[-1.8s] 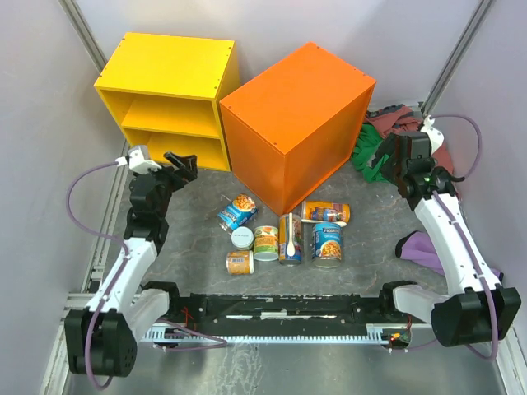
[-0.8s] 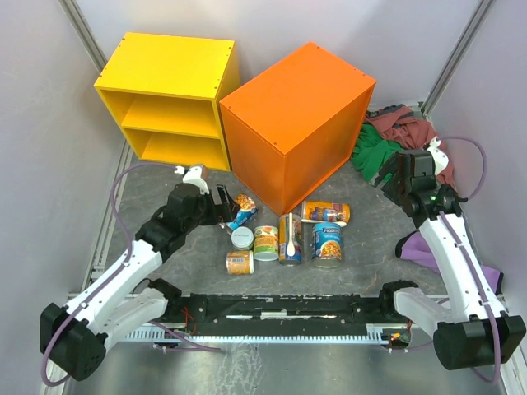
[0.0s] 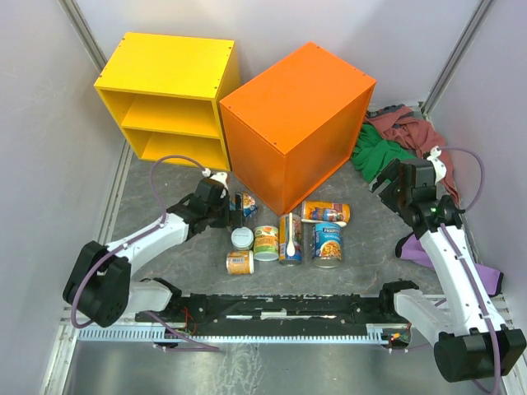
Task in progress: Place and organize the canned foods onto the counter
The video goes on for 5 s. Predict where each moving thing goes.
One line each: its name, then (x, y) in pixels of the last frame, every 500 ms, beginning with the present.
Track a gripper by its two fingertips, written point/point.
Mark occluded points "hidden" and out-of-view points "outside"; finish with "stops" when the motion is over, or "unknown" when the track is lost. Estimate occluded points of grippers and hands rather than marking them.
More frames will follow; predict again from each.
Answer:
blue soup can: (239, 210) (242, 206) (245, 202) (246, 204) (249, 206) (251, 206) (253, 207) (249, 208) (245, 206) (239, 207) (231, 216)
robot's left gripper: (219, 219)/(243, 220) (227, 215)/(247, 217) (231, 214)/(240, 215) (213, 194)/(239, 195) (226, 197)/(247, 206) (236, 201)/(255, 212) (243, 206)/(260, 215) (240, 212)/(259, 215) (233, 209)/(253, 200) (230, 216)/(244, 197) (223, 229)/(232, 205)
robot's right gripper: (371, 184)/(394, 203) (369, 181)/(391, 199) (367, 179)/(388, 196) (365, 175)/(386, 193) (366, 174)/(387, 192) (365, 179)/(386, 197) (361, 179)/(382, 198) (359, 178)/(380, 196) (357, 172)/(378, 190) (360, 172)/(380, 189) (354, 173)/(375, 190)

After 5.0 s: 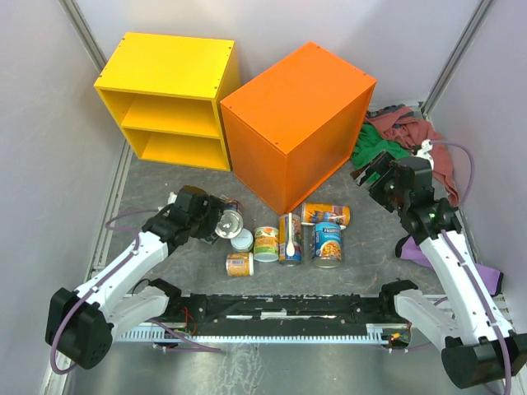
blue soup can: (230, 217) (227, 219) (226, 216) (222, 210) stops
robot's left gripper: (223, 229)/(231, 205) (221, 231)/(224, 206) (222, 227)/(224, 201) (228, 218)/(227, 191) (224, 218)/(225, 191) (199, 213)/(217, 193) (194, 213)/(218, 202) (204, 208)/(229, 206) (206, 209)/(232, 209) (206, 205)/(232, 205) (205, 200)/(232, 200)
robot's right gripper: (353, 174)/(374, 191) (340, 180)/(364, 194) (335, 186)/(361, 198) (334, 192)/(361, 202) (331, 197)/(359, 203) (323, 208)/(352, 208) (323, 209)/(352, 209) (323, 209)/(352, 209) (322, 209)/(351, 208) (323, 207)/(352, 206) (320, 205)/(350, 204)

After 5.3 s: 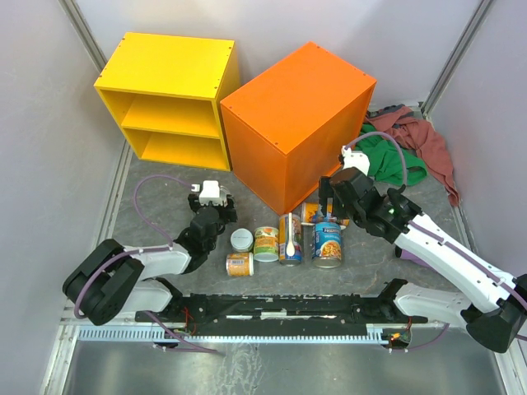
blue soup can: (220, 207) (220, 207) (220, 207) (226, 177) (231, 145) (235, 116) (254, 94) (274, 82) (278, 78) (272, 84) (265, 91)
robot's left gripper: (208, 199)/(231, 199) (208, 197)/(232, 199) (209, 195)/(234, 200) (212, 170)/(238, 176) (217, 134)/(246, 141) (216, 104)/(247, 114) (240, 75)/(271, 87) (266, 64)/(295, 75) (263, 57)/(296, 63) (253, 67)/(286, 70) (247, 44)/(281, 48)
robot's right gripper: (320, 204)/(350, 203) (321, 204)/(351, 202) (321, 204)/(351, 202) (321, 202)/(350, 200) (321, 201)/(350, 200) (321, 202)/(351, 200) (321, 195)/(351, 194) (325, 195)/(356, 192) (330, 187)/(362, 185) (327, 164)/(360, 162) (302, 144)/(336, 137)

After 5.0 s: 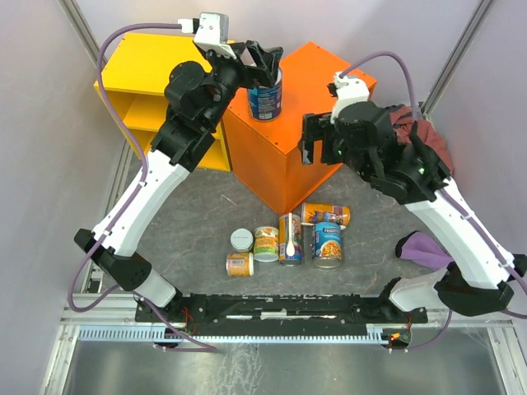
blue soup can: (264, 92) (264, 92) (264, 92) (264, 91) (269, 82) (282, 69) (293, 58) (304, 46) (310, 43) (313, 44) (315, 44)
robot's left gripper: (246, 44)/(280, 48) (194, 60)/(230, 54) (182, 90)/(215, 83) (176, 98)/(208, 92) (184, 103)/(216, 99) (199, 110)/(230, 111) (207, 116)/(236, 121) (208, 116)/(237, 122) (215, 116)/(243, 122) (215, 112)/(243, 117) (210, 121)/(236, 124)
robot's right gripper: (300, 143)/(334, 136) (272, 128)/(306, 117) (253, 106)/(288, 95) (251, 97)/(285, 87) (255, 85)/(284, 77) (284, 56)/(313, 52) (293, 44)/(322, 41) (296, 41)/(326, 39) (297, 46)/(328, 44) (304, 53)/(335, 50) (316, 68)/(353, 66)

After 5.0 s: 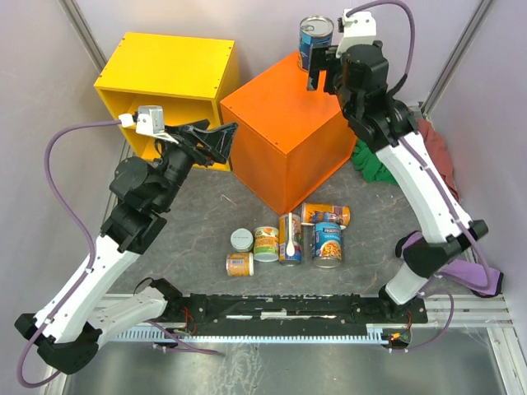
blue soup can: (327, 244) (327, 244) (327, 244) (327, 244) (327, 244) (327, 244) (327, 242) (331, 238) (341, 221) (343, 172) (340, 121)
robot's left gripper: (210, 120)/(236, 123) (215, 140)/(239, 138) (216, 153)/(240, 150) (211, 157)/(233, 155) (208, 161)/(230, 160) (208, 164)/(229, 162) (213, 163)/(235, 162) (213, 158)/(235, 156) (213, 154)/(235, 152) (209, 147)/(230, 146) (211, 144)/(233, 142)
robot's right gripper: (315, 66)/(352, 63) (342, 148)/(378, 151) (334, 217)/(365, 222) (321, 231)/(350, 236) (314, 235)/(342, 238) (313, 240)/(341, 241) (313, 238)/(338, 238) (315, 231)/(341, 230) (323, 214)/(351, 213) (327, 150)/(361, 147) (319, 88)/(356, 82)

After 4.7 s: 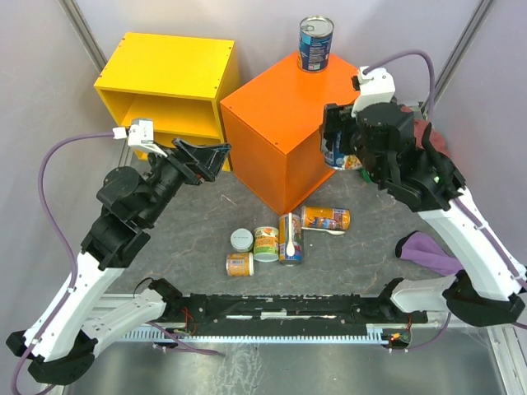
blue soup can: (342, 146) (339, 103) (342, 73) (347, 64) stops
robot's left gripper: (209, 146)/(230, 144) (213, 141)/(234, 140) (218, 137)/(240, 138) (223, 134)/(244, 136) (221, 134)/(243, 136) (220, 134)/(242, 137) (221, 132)/(245, 134) (221, 131)/(245, 133) (220, 130)/(243, 132) (218, 130)/(242, 131) (210, 135)/(234, 136)
robot's right gripper: (324, 126)/(360, 121) (326, 73)/(362, 70) (330, 54)/(361, 52) (336, 51)/(366, 50) (334, 53)/(365, 51) (331, 55)/(363, 52) (329, 53)/(361, 50) (331, 51)/(363, 48) (332, 51)/(365, 48) (341, 14)/(377, 12) (332, 46)/(369, 44)

